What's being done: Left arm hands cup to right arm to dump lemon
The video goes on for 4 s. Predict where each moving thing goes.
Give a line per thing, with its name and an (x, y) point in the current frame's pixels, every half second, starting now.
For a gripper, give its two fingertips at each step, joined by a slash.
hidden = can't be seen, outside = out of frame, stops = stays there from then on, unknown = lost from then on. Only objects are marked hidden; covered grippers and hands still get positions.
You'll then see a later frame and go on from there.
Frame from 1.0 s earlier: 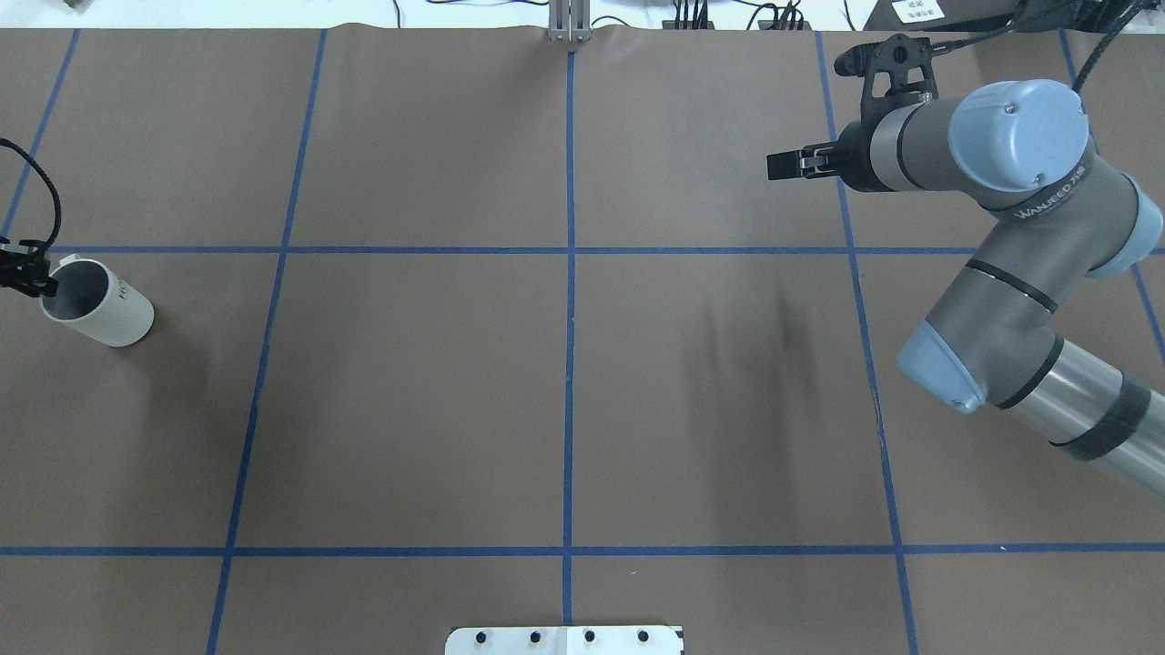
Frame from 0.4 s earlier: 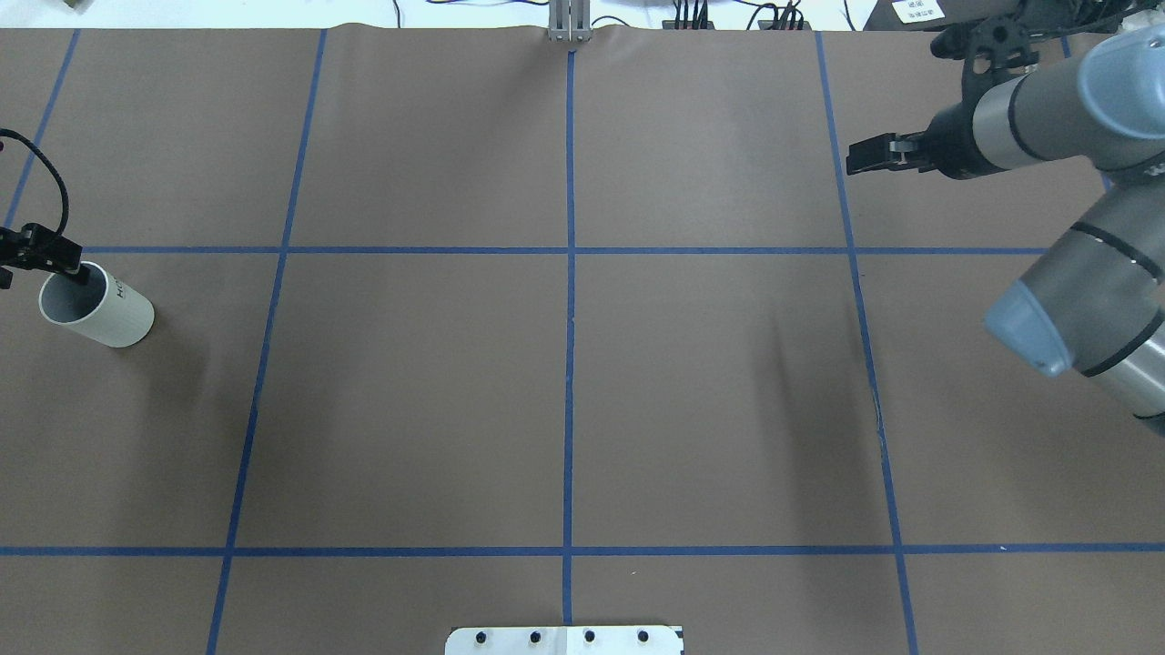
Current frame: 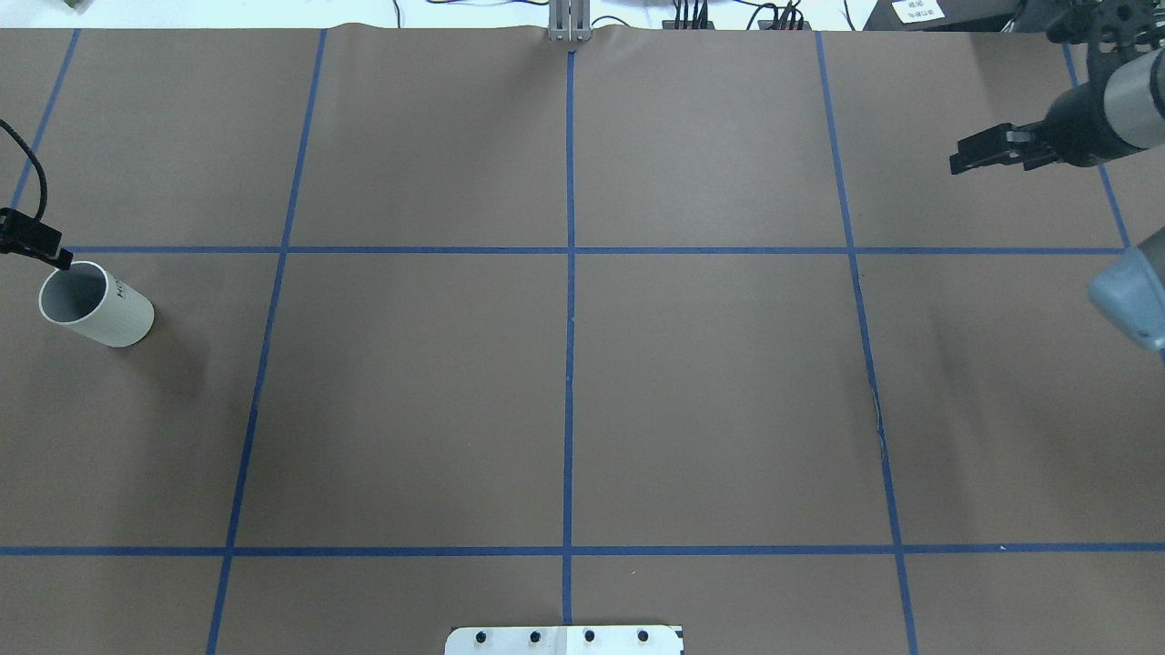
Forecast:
robot's left gripper: outside/(66, 263) outside outside outside outside stops
robot's right gripper: (954, 168)/(1021, 164) (1132, 213)/outside outside outside stops

